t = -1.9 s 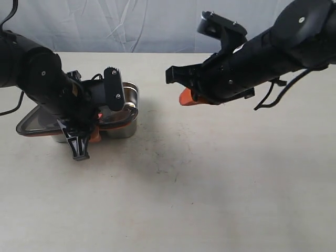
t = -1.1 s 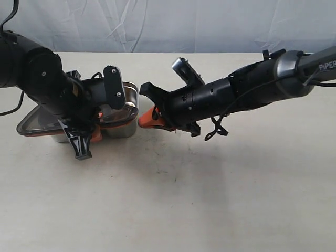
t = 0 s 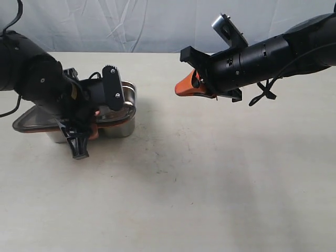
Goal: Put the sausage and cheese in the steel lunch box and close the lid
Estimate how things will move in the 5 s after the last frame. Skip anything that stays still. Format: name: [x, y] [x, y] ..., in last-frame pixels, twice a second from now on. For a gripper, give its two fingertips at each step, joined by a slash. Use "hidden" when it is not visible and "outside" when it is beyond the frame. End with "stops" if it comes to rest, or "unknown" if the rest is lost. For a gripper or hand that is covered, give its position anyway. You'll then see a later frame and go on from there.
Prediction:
dark translucent lid with orange valve: [75, 114] [57, 108] [41, 87] [46, 94] [51, 101] [59, 109] [65, 115] [66, 115] [66, 116] stops
steel lunch box: [85, 112] [74, 115] [72, 115] [72, 115] [72, 116] [72, 119] stops
robot's left gripper: [89, 118]/[93, 140] [74, 108]/[76, 119] [62, 76]/[64, 84] [76, 88]/[78, 96] [80, 102]/[87, 128] [74, 102]/[84, 130] [69, 113]/[81, 141] [65, 102]/[80, 129] outside outside [6, 147]/[6, 147]
robot's right gripper: [176, 91]/[176, 91] [176, 91]/[176, 91] [177, 93]/[177, 93] [178, 98]/[178, 98] [178, 98]/[178, 98] [179, 100]/[179, 100] stops

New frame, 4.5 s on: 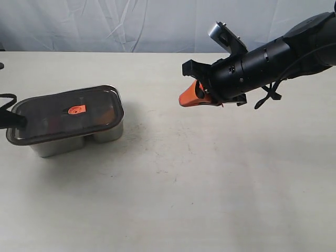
dark translucent lid with orange valve: [66, 114] [69, 114] [71, 114] [72, 114] stops
robot's left gripper: outside [6, 147]/[6, 147] [12, 143]/[13, 143] [17, 145]/[17, 145] [12, 113]/[12, 113] [9, 91]/[9, 91] [28, 90]/[28, 90] [32, 93]/[32, 93] stops
robot's right gripper: [180, 102]/[180, 102] [181, 101]/[181, 101] [181, 101]/[181, 101] [181, 101]/[181, 101] [177, 99]/[177, 99] [104, 95]/[104, 95] [116, 121]/[116, 121] [119, 124]/[119, 124] [120, 121]/[120, 121] [117, 105]/[117, 105] [120, 110]/[120, 110]

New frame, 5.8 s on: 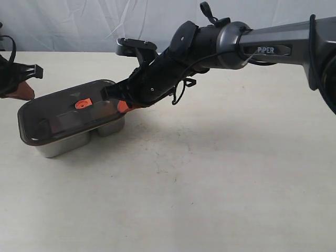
robot's left gripper: [34, 96]/[34, 96] [44, 94]/[44, 94] [62, 125]/[62, 125] [58, 144]/[58, 144] [62, 142]/[62, 142] [63, 136]/[63, 136] [67, 135]/[67, 135] [69, 140]/[69, 140] [70, 132]/[70, 132] [70, 132]/[70, 132] [70, 128]/[70, 128]
robot's right gripper: [120, 109]/[120, 109] [120, 105]/[120, 105] [119, 103]/[119, 103] [111, 91]/[111, 91] [118, 97]/[118, 97] [119, 99]/[119, 99] [126, 95]/[126, 95] [144, 96]/[144, 96] [143, 99]/[143, 99] [128, 112]/[128, 112] [125, 110]/[125, 110]

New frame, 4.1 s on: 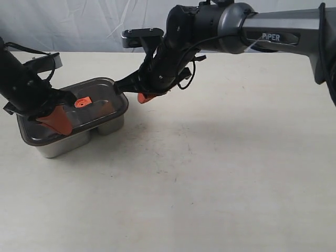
robot's left gripper: [70, 132]/[70, 132] [70, 131]/[70, 131] [69, 125]/[70, 125] [55, 117]/[56, 117] [30, 114]/[30, 114] [31, 114]/[31, 114] [33, 118]/[34, 118] [35, 118]/[35, 118] [39, 102]/[39, 102] outside outside
robot's right gripper: [141, 100]/[141, 100] [127, 112]/[127, 112] [124, 109]/[124, 109] [124, 108]/[124, 108] [114, 86]/[114, 86] [111, 100]/[111, 100] [111, 102]/[111, 102] [111, 105]/[111, 105] [114, 98]/[114, 98] [147, 37]/[147, 37] [236, 95]/[236, 95]

